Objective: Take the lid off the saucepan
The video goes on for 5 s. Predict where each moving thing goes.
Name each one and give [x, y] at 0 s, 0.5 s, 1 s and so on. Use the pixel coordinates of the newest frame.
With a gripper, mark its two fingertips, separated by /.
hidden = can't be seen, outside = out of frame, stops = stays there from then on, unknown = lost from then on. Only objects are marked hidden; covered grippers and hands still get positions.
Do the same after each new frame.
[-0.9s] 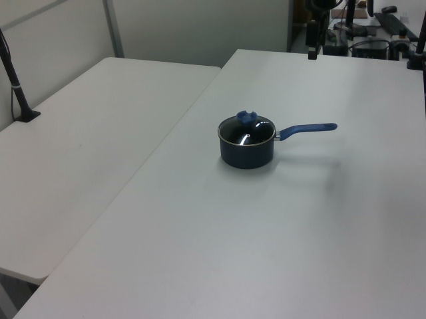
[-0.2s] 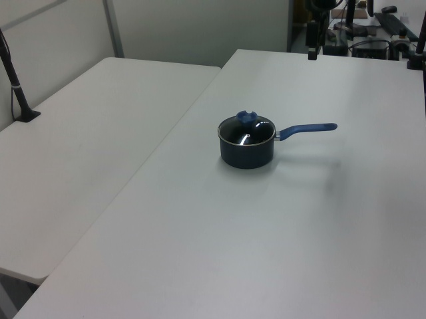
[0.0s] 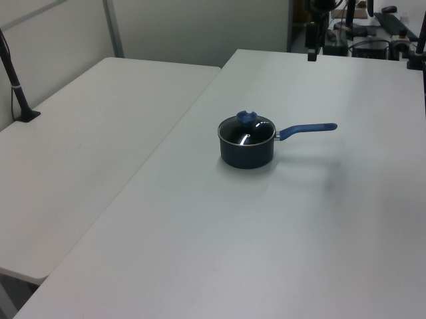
glass lid with blue knob: [247, 129] [247, 129] [247, 129] [247, 129] [247, 129] [247, 128] [244, 121] [261, 96] [294, 89] [318, 113] [320, 130]
gripper: [320, 48]/[312, 61] [299, 61]/[291, 73] [269, 88]/[261, 102] [252, 106]/[243, 121] [251, 113]/[243, 128] [249, 116]/[242, 128] [247, 110]/[241, 119] [263, 83]/[257, 92] [295, 76]/[290, 85] [317, 102]/[314, 110] [321, 115]/[319, 125]

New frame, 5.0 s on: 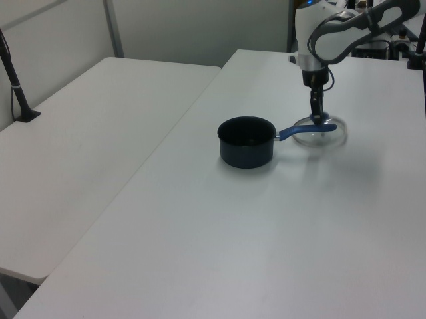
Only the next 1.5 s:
gripper: [320, 115]/[319, 124] [325, 107]/[323, 121] [314, 66]/[307, 79] [318, 54]/[308, 68]

